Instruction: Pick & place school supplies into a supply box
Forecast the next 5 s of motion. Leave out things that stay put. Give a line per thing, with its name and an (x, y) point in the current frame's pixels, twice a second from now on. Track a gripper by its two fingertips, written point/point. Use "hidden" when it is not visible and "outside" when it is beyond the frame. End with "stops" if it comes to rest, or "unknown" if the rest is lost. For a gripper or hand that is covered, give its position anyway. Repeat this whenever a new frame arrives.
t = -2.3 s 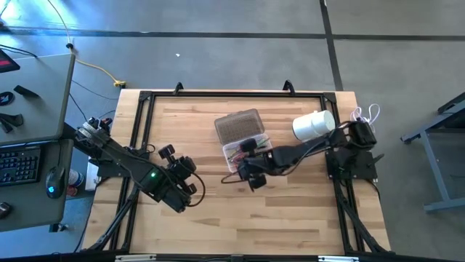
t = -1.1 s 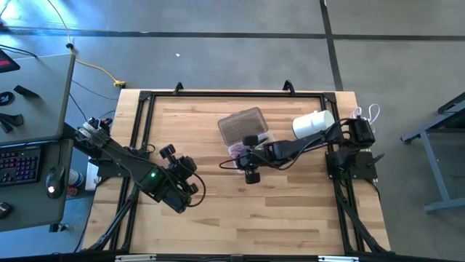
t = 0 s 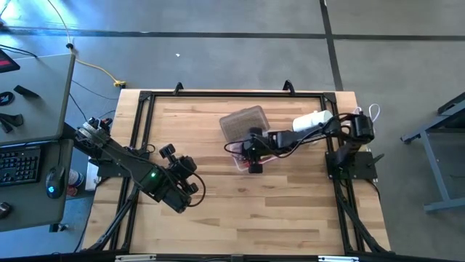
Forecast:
robot's left gripper: (192, 160)/(193, 162) (192, 160)/(193, 161) (192, 160)/(193, 161) (192, 160)/(193, 162) (192, 160)/(193, 162) (192, 160)/(193, 162) (193, 157)/(194, 159) (191, 132)/(191, 132) (218, 110)/(219, 110) (229, 109)/(229, 109) (237, 111)/(237, 112)
robot's right gripper: (245, 154)/(245, 150) (249, 147)/(249, 144) (247, 147)/(247, 146) (249, 143)/(249, 143) (250, 141)/(250, 140) (245, 142)/(246, 140) (246, 143)/(247, 141) (250, 150)/(250, 149) (265, 179)/(265, 179) (266, 176)/(266, 176) (266, 171)/(266, 171)

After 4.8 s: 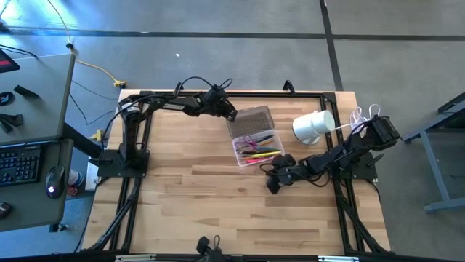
clear plastic supply box with gray lid: (254, 135) (254, 136) (254, 136) (254, 138) (254, 139) (254, 139) (254, 140) (255, 142) (257, 145) (258, 148) (259, 150)
robot's left gripper: (232, 110)/(232, 110) (244, 112)/(244, 113) (229, 106)/(229, 106) (233, 114)/(233, 114) (233, 113)/(233, 113) (237, 112)/(237, 112) (228, 115)/(228, 115) (234, 120)/(234, 120) (240, 125)/(240, 125) (247, 136)/(247, 136) (254, 163)/(254, 163)

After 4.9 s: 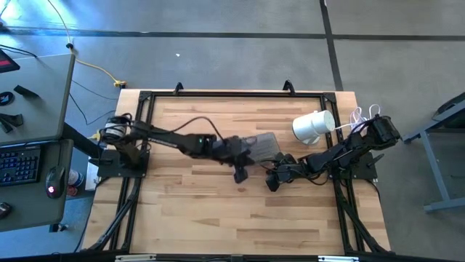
clear plastic supply box with gray lid: (259, 150) (258, 150) (256, 150) (251, 151) (247, 151) stops
robot's left gripper: (254, 161)/(254, 162) (246, 151)/(246, 152) (243, 157)/(243, 157) (232, 155)/(232, 155) (231, 156)/(231, 156) (227, 145)/(227, 146) (189, 129)/(190, 130) (189, 145)/(190, 147) (191, 149)/(191, 150) (190, 149)/(191, 151) (188, 153)/(189, 154)
robot's right gripper: (266, 172)/(266, 172) (262, 189)/(262, 189) (267, 151)/(267, 151) (265, 154)/(265, 154) (260, 156)/(260, 156) (267, 165)/(267, 165) (295, 168)/(295, 168) (298, 173)/(298, 173) (298, 177)/(298, 177) (298, 174)/(298, 174) (298, 182)/(298, 182)

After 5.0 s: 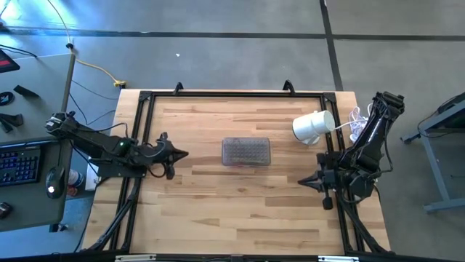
robot's right gripper: (298, 182)/(298, 182) (300, 192)/(300, 192) (302, 198)/(302, 198) stops

